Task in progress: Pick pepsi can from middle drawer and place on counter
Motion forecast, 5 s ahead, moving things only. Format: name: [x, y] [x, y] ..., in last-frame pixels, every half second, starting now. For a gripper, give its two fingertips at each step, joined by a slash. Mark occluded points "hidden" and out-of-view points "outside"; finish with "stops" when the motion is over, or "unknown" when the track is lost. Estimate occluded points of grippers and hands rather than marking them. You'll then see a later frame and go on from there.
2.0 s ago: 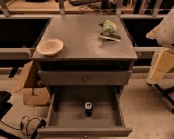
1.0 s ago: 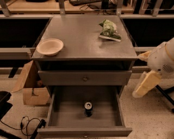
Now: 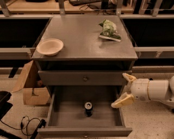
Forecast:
robot gripper: [123, 74]/[112, 106] [117, 78]/[106, 109] [111, 82]/[100, 112] [105, 85]/[94, 114] [98, 89]/[89, 116] [92, 92]/[85, 117] [87, 96]/[81, 118] [84, 100]/[80, 115] [82, 103]/[79, 113] [83, 102]/[81, 113] [86, 101]/[83, 112]

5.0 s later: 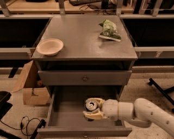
blue pepsi can: [91, 111] [101, 86] [100, 65] [92, 44] [85, 24] [65, 23] [59, 26] [60, 28] [61, 29] [60, 28] [60, 28]
robot gripper: [86, 101]/[83, 112] [97, 74]/[93, 86] [96, 53]/[91, 63] [88, 33]/[83, 41] [80, 13]/[75, 18] [60, 14]/[57, 19] [54, 18]/[50, 22] [55, 20]/[51, 23] [55, 21]/[52, 25] [55, 20]/[52, 26] [62, 16]/[59, 25]

